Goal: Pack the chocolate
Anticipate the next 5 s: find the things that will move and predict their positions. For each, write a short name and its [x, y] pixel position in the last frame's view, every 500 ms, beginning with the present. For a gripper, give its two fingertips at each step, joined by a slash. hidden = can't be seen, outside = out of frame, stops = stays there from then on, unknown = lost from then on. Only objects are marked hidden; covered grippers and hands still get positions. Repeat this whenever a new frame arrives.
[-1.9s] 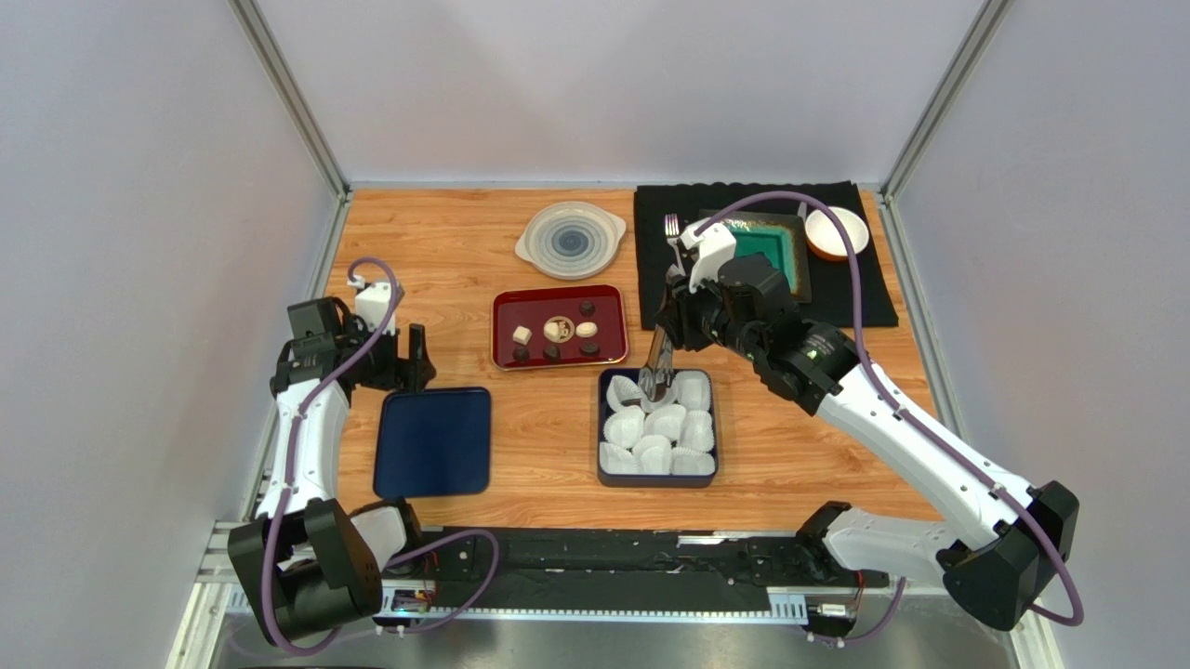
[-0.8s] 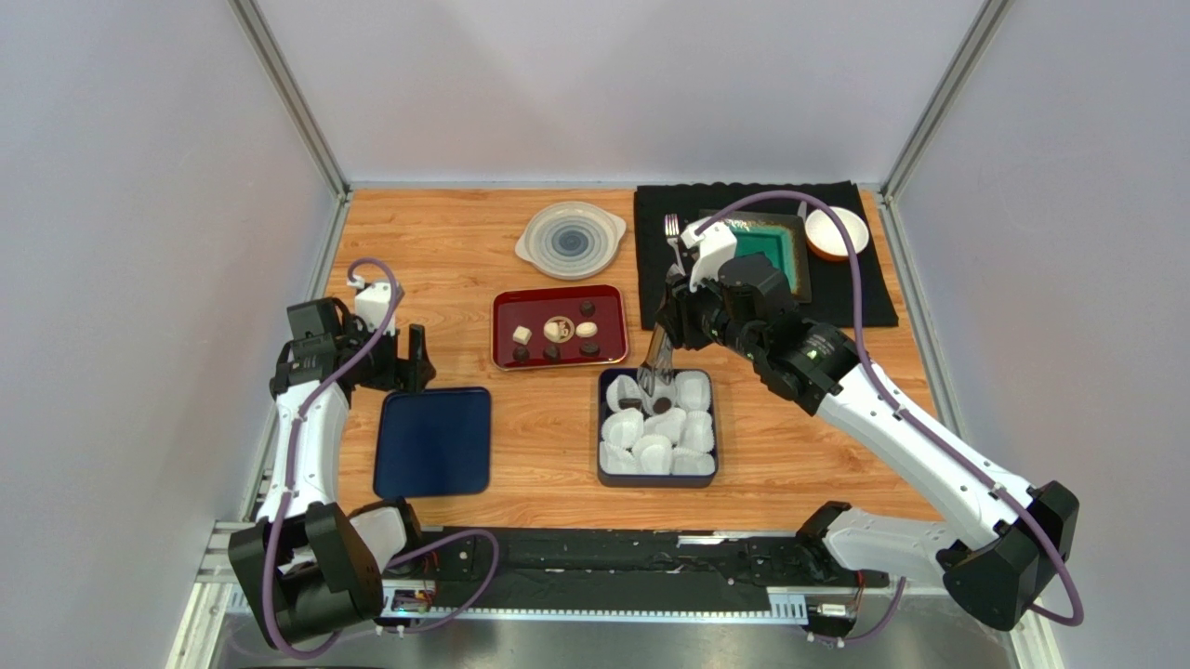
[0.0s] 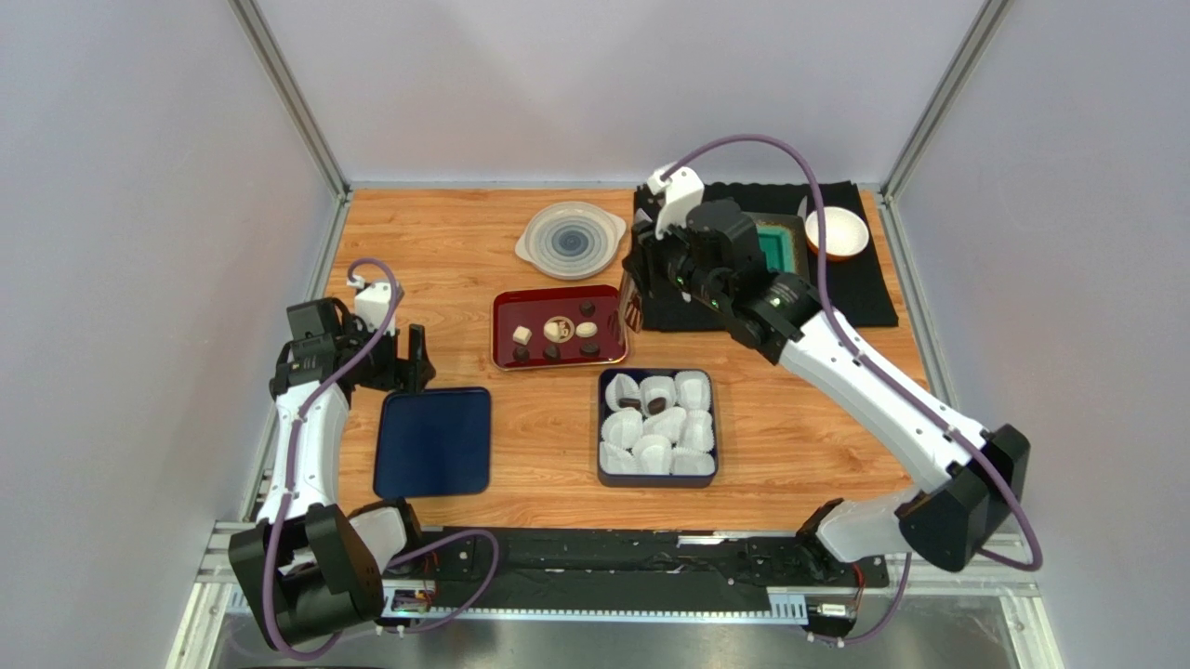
metal tongs: [632, 286] [603, 277] [595, 271] [590, 271] [589, 271] [623, 256] [687, 304] [712, 341] [710, 347] [710, 347] [703, 341]
dark chocolate: [588, 307] [588, 307] [588, 307] [588, 307] [588, 307] [609, 295] [667, 345] [694, 384] [697, 388] [698, 390] [692, 400]
robot's right gripper: [626, 263]/[642, 255] [595, 246]/[610, 240] [589, 231]/[604, 226] [583, 237]/[597, 232] [584, 236]/[594, 233] [615, 217]/[626, 212] [688, 285]/[700, 280] [713, 323]/[725, 318] [710, 324]/[723, 320] [706, 321]/[722, 316] [702, 314]/[719, 308]

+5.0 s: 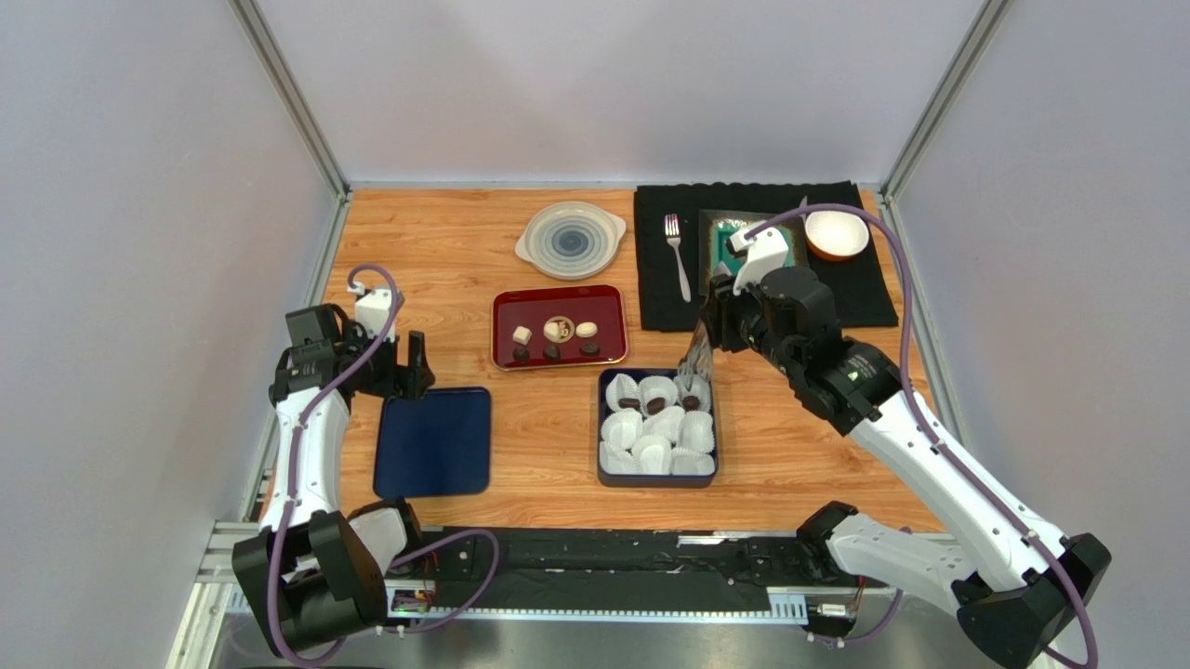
metal tongs: [703, 340] [631, 294] [548, 270] [524, 280] [521, 288] [522, 294] [523, 295] [539, 302] [586, 326] [617, 357] [626, 374]
square white chocolate: [523, 334] [523, 334] [523, 334] [523, 334] [523, 334] [524, 334] [524, 334] [541, 339] [585, 365] [612, 397] [622, 416]
robot's right gripper: [701, 311]/[718, 306] [633, 260]/[649, 253] [544, 242]/[558, 234] [518, 245]/[532, 237] [513, 254]/[527, 245] [511, 260]/[525, 251] [513, 260]/[522, 255] [518, 248]/[527, 242] [567, 278]/[576, 270] [622, 322]/[632, 315] [624, 353]/[634, 346]

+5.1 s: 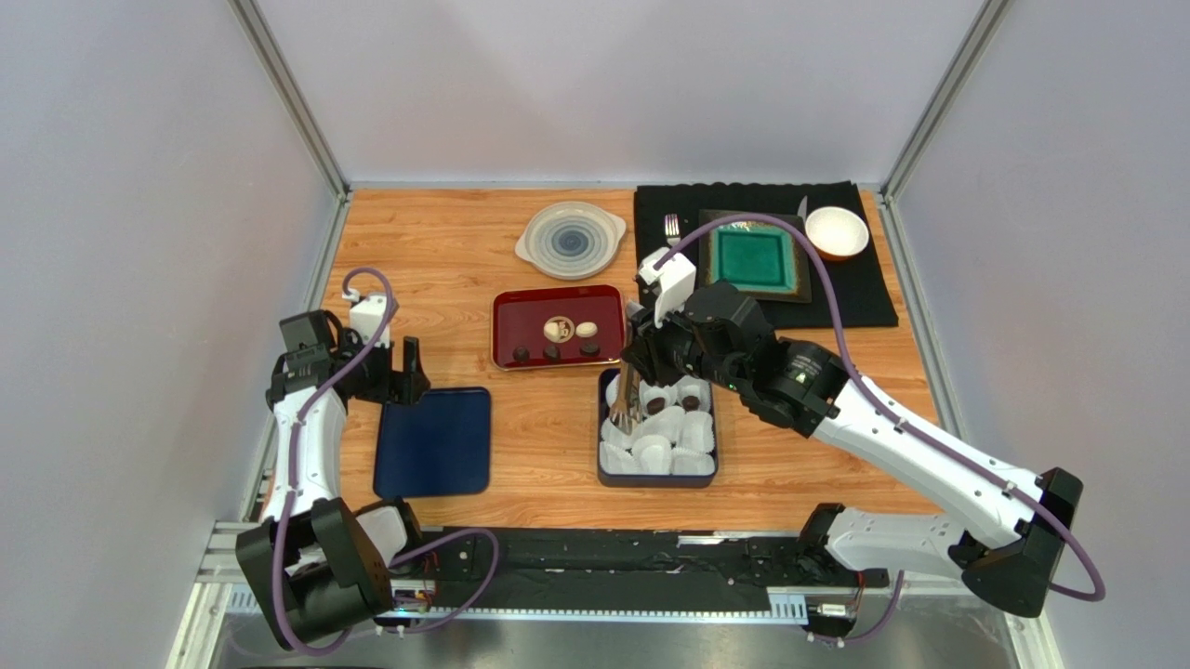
metal tongs: [627, 375] [625, 380] [625, 379] [590, 321] [557, 284] [548, 290] [549, 292] [552, 290] [558, 279] [597, 281] [653, 341]
small white chocolate: [554, 331] [554, 331] [554, 331] [554, 331] [554, 331] [554, 331] [554, 331] [555, 328] [560, 318] [589, 322] [642, 382]
robot's right gripper: [624, 353]/[633, 346] [619, 351]/[631, 343] [618, 351]/[631, 342] [580, 296]/[592, 287] [545, 252]/[558, 243] [537, 258]/[552, 250] [539, 254]/[553, 246] [541, 258]/[551, 252] [544, 255]/[554, 249] [595, 236]/[606, 229] [661, 320]/[672, 314]

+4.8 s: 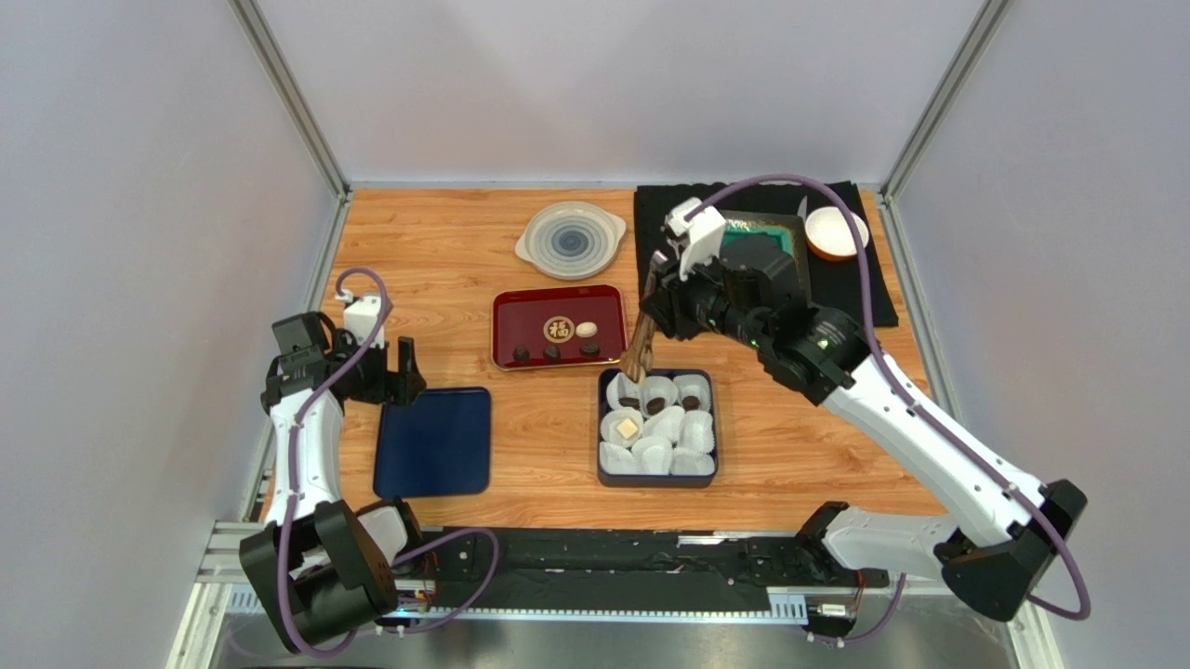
metal tongs: [645, 329] [671, 369] [678, 380] [677, 380] [677, 379] [668, 366] [623, 317] [592, 287] stops
small white chocolate: [634, 370] [660, 410] [670, 422] stops
robot's right gripper: [642, 302]/[653, 295] [674, 345]/[685, 338] [675, 353]/[686, 347] [675, 348]/[686, 342] [673, 349]/[688, 341] [671, 346]/[686, 338] [613, 279]/[628, 270] [582, 255]/[597, 248] stops

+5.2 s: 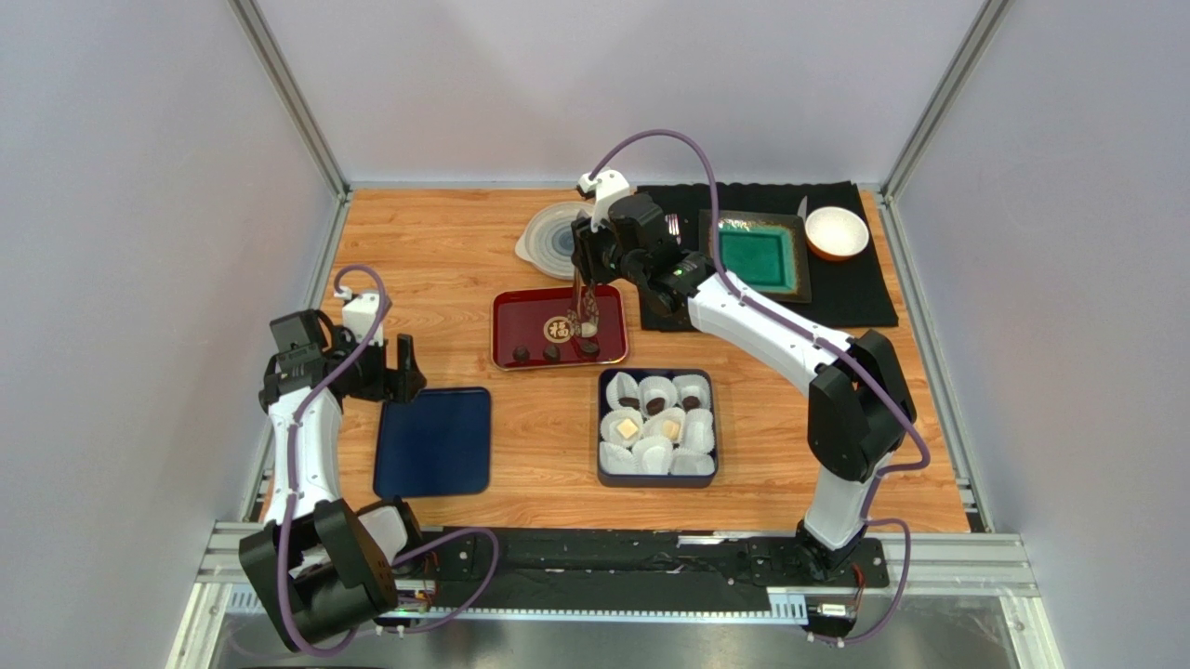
metal tongs: [586, 290] [587, 290] [589, 290] [588, 290] [588, 290] [589, 289] [593, 288] [593, 289] [591, 290] [591, 281] [622, 280]
oval white chocolate: [588, 329] [588, 329] [588, 329] [589, 329] [589, 329] [589, 329] [588, 329] [588, 329] [588, 329] [590, 321] [617, 321]
robot's right gripper: [577, 258]/[592, 251] [580, 258]/[594, 251] [581, 259]/[596, 251] [579, 261]/[594, 253] [578, 262]/[594, 254] [578, 261]/[595, 254] [586, 260]/[602, 252] [584, 262]/[600, 254] [582, 265]/[598, 258] [584, 257]/[594, 252] [604, 238]/[615, 233]

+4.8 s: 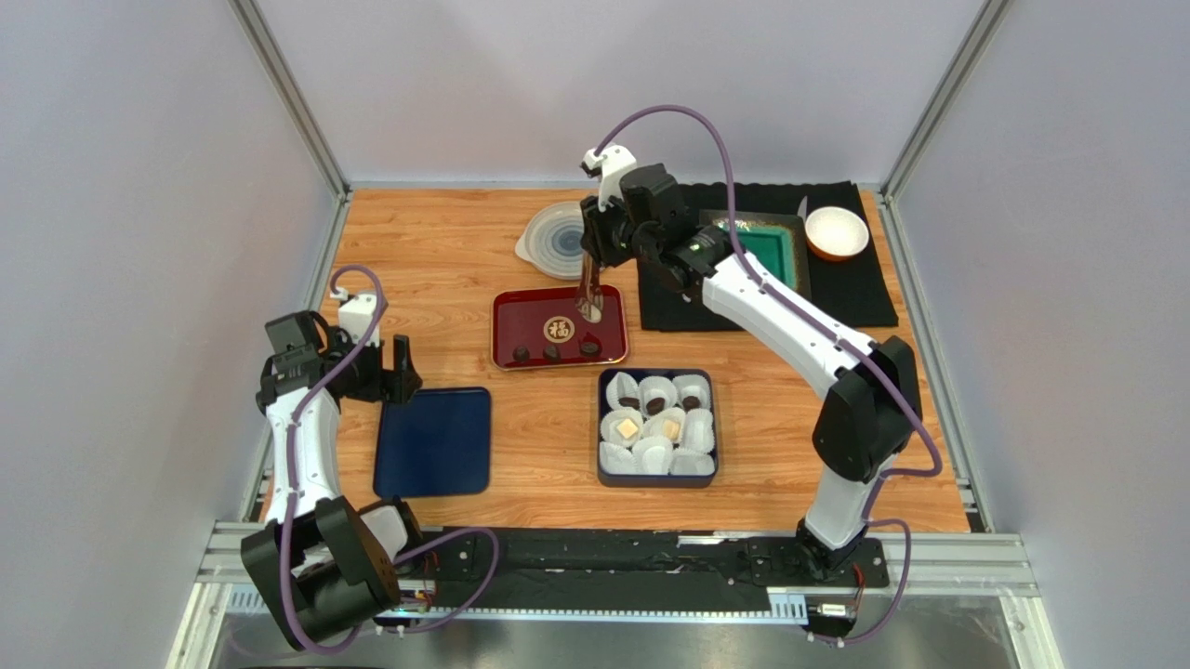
metal tongs: [591, 271] [659, 292] [713, 363] [715, 383] [712, 389] [710, 387] [676, 351] [596, 309] [527, 301] [519, 311] [519, 314]
oval white chocolate: [591, 312] [648, 332] [695, 406] [700, 426] [699, 433] stops
robot's right gripper: [586, 241]/[596, 235] [661, 268]/[672, 262] [717, 341]/[729, 337] [720, 365]/[732, 361] [714, 357]/[728, 353] [713, 355]/[730, 349] [688, 316]/[705, 310] [585, 275]/[600, 267] [518, 273]/[532, 265] [511, 282]/[526, 273] [511, 286]/[524, 277]

